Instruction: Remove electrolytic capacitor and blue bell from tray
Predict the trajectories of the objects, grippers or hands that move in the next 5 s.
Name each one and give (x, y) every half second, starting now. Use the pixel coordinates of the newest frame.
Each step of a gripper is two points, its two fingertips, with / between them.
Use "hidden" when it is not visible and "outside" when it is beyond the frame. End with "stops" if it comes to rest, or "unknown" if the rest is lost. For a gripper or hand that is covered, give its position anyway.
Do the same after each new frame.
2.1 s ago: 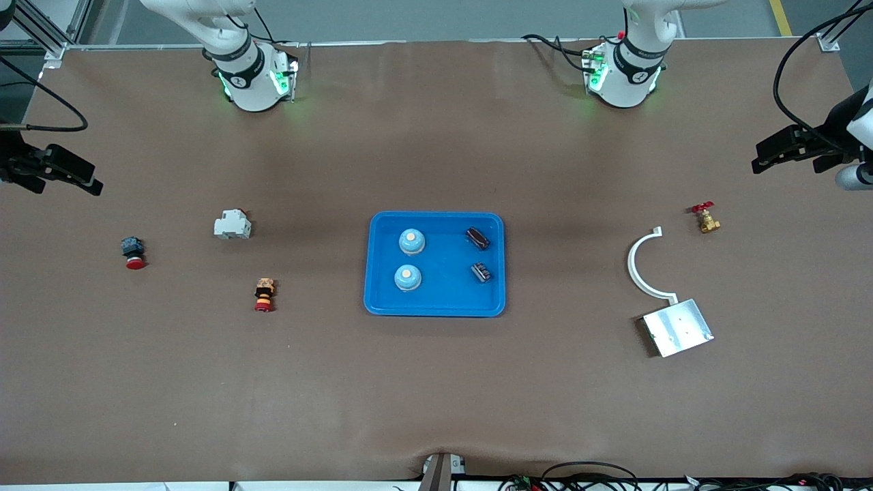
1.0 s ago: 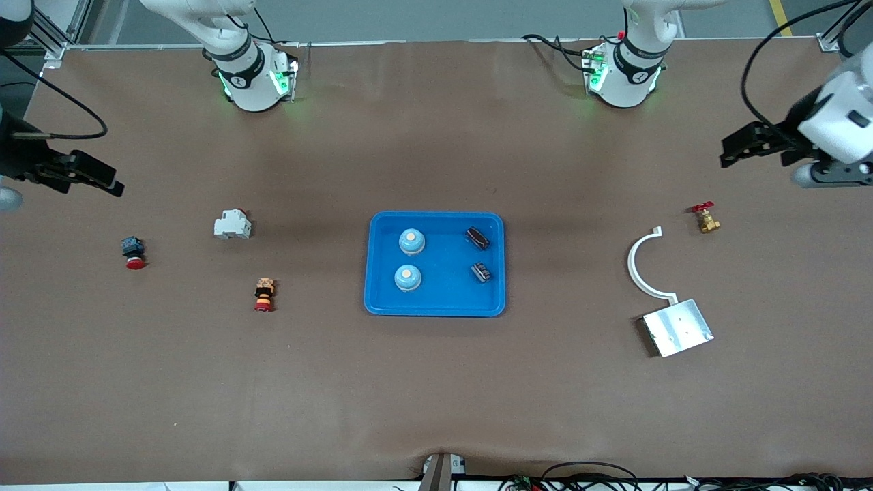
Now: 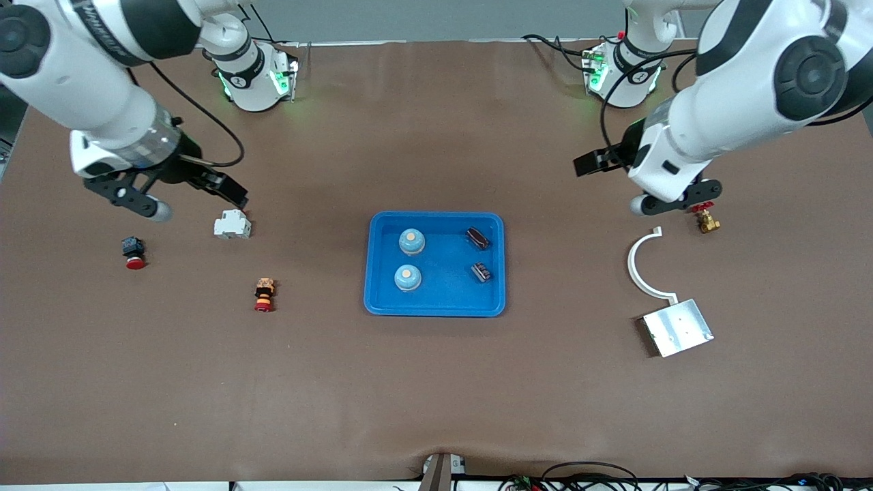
robot's left gripper: (580, 171)/(625, 160) (525, 199)/(563, 177) (486, 240)/(516, 212) (482, 265)/(507, 237) (476, 269)/(498, 241) (462, 262)/(485, 234) (458, 256)/(480, 230) (459, 258)/(482, 231) (460, 257)/(482, 231) (460, 258)/(482, 231) (462, 255)/(477, 237)
robot's right gripper: (201, 186)/(241, 203) (270, 183)/(305, 204) (314, 190)/(346, 213) (349, 203)/(378, 226) (373, 211)/(399, 235) (387, 221)/(411, 245) (394, 228)/(418, 252) (399, 229)/(422, 253) (401, 229)/(424, 253) (404, 234)/(423, 253) (407, 237)/(423, 253)

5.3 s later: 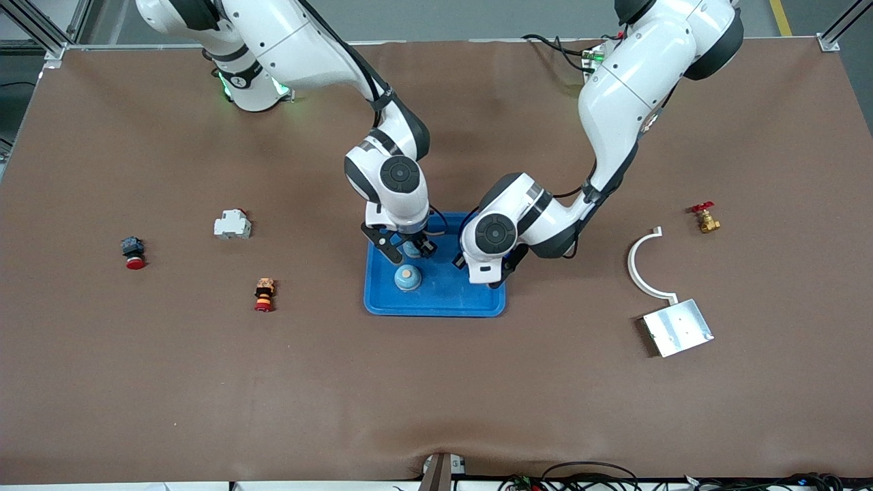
light blue bell: (411, 247) (411, 248) (401, 251) (379, 251) (345, 249) (297, 242) (251, 235) (223, 227) (194, 218) (167, 210) (162, 211)
dark electrolytic capacitor: hidden hidden hidden hidden (556, 229) (626, 223) (689, 219) (689, 232) (689, 244) (688, 255) (682, 258)
robot's left gripper: (465, 252)/(473, 242) (464, 253)/(472, 244) (470, 254)/(478, 244) (494, 243)/(503, 232) (554, 226)/(565, 217) (622, 225)/(635, 218) (687, 225)/(702, 220) (708, 243)/(721, 239) (697, 251)/(711, 249) (685, 259)/(698, 256) (665, 264)/(677, 262)
robot's right gripper: (407, 237)/(423, 253) (406, 238)/(423, 254) (398, 240)/(416, 255) (371, 238)/(391, 253) (339, 238)/(362, 253) (289, 234)/(314, 247) (239, 225)/(266, 234) (207, 217)/(235, 224) (169, 210)/(197, 213) (157, 207)/(184, 207) (151, 209)/(177, 208)

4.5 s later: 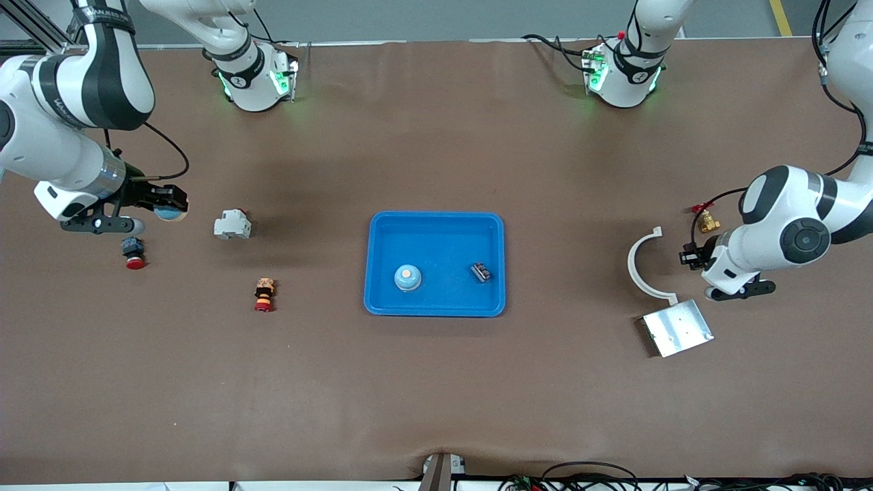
dark electrolytic capacitor: (689, 255) (682, 258) (675, 261) (669, 265) (670, 263) (671, 262) (671, 262) hidden (671, 262) stops
robot's left gripper: (686, 258)/(699, 256) (665, 264)/(678, 262) (668, 264)/(680, 261) (667, 264)/(679, 261) (662, 265)/(686, 260) (659, 267)/(695, 260) (660, 267)/(697, 256) (639, 270)/(674, 251) (565, 262)/(598, 236) (509, 278)/(535, 248) (474, 284)/(496, 253)
robot's right gripper: (157, 207)/(184, 207) (152, 209)/(178, 208) (148, 212)/(174, 209) (140, 213)/(165, 209) (147, 218)/(171, 214) (153, 222)/(176, 219) (158, 224)/(180, 220) (161, 225)/(184, 221) (154, 225)/(187, 220) (147, 229)/(181, 225) (166, 225)/(201, 225)

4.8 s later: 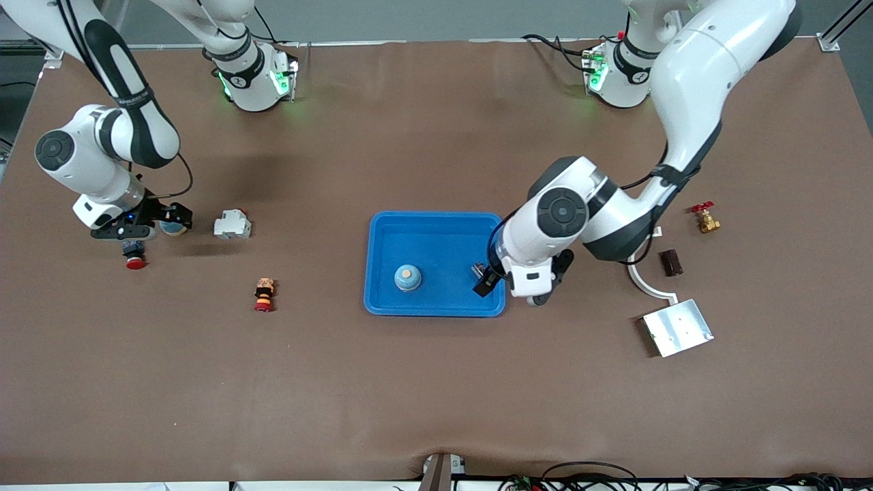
dark electrolytic capacitor with grey stripe: (480, 271) hidden hidden hidden hidden hidden hidden hidden hidden hidden (524, 271)
robot's left gripper: (481, 286)/(503, 255) (469, 283)/(490, 254) (469, 292)/(489, 264) (468, 296)/(488, 268) (466, 296)/(486, 269) (464, 295)/(484, 268) (465, 294)/(483, 270) (470, 289)/(477, 279) (469, 295)/(476, 284) (478, 294)/(485, 283) (522, 274)/(532, 263)
robot's right gripper: (154, 227)/(188, 226) (186, 222)/(221, 226) (240, 217)/(274, 228) (282, 214)/(314, 229) (324, 208)/(354, 227) (362, 211)/(390, 232) (380, 214)/(408, 236) (395, 222)/(422, 243) (399, 236)/(425, 259) (395, 250)/(420, 273) (392, 260)/(417, 283)

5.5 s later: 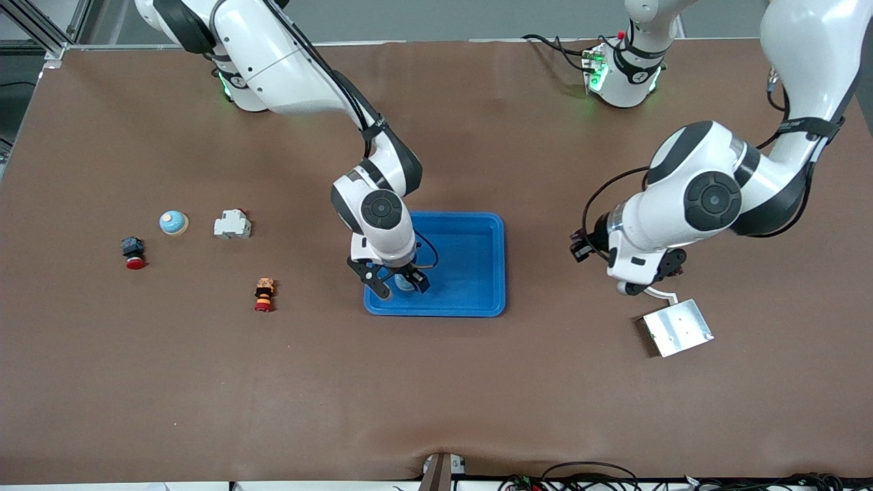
light blue bell: (406, 277) (406, 277) (406, 277) (406, 279) (405, 281) (408, 282) (395, 288) (347, 289) (303, 273) (268, 266) (237, 262)
dark electrolytic capacitor with grey stripe: (580, 244) (614, 232) (619, 235) (611, 245) (603, 255) (602, 262) (603, 266) (600, 269) (600, 269) (611, 265) (621, 262)
robot's left gripper: (577, 249)/(589, 240) (609, 237)/(623, 232) (621, 236)/(635, 232) (618, 243)/(631, 240) (609, 255)/(622, 253) (607, 263)/(620, 260) (608, 266)/(621, 263) (605, 268)/(617, 265) (600, 270)/(624, 265) (605, 280)/(641, 271) (662, 275)/(702, 266)
robot's right gripper: (394, 263)/(418, 287) (397, 262)/(421, 285) (398, 262)/(423, 285) (398, 263)/(423, 286) (404, 270)/(420, 285) (406, 270)/(423, 286) (396, 274)/(414, 291) (341, 277)/(362, 292) (296, 261)/(318, 272) (256, 254)/(280, 262) (226, 254)/(249, 259)

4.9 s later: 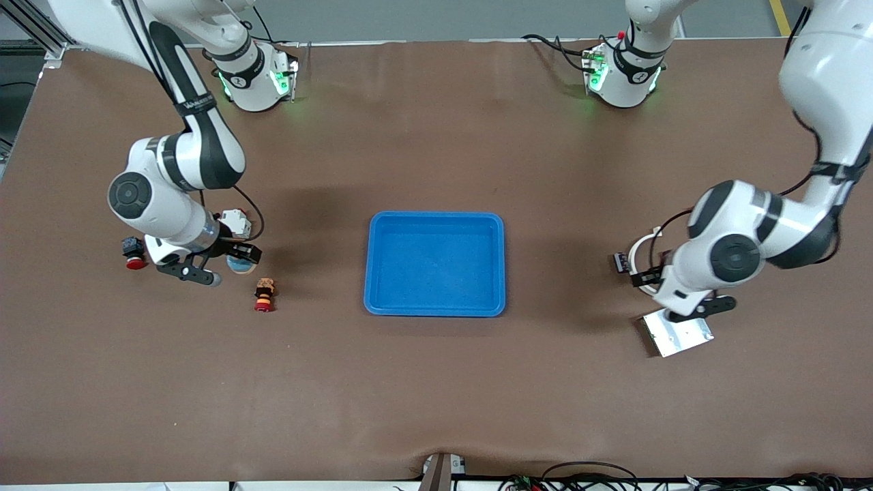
light blue bell: (241, 262) (218, 262) (207, 263) (201, 267) stops
robot's left gripper: (644, 279)/(683, 268) (734, 248)/(779, 243) (785, 221)/(832, 218) (813, 200)/(860, 194) (789, 197)/(841, 192) (748, 206)/(802, 201) (746, 203)/(801, 199) (758, 190)/(815, 185) stops
robot's right gripper: (232, 253)/(255, 259) (210, 254)/(233, 258) (197, 257)/(220, 259) (191, 260)/(213, 262) (193, 263)/(215, 265) (190, 265)/(212, 267) (189, 266)/(212, 267) (191, 265)/(213, 267) (187, 266)/(214, 268) stops

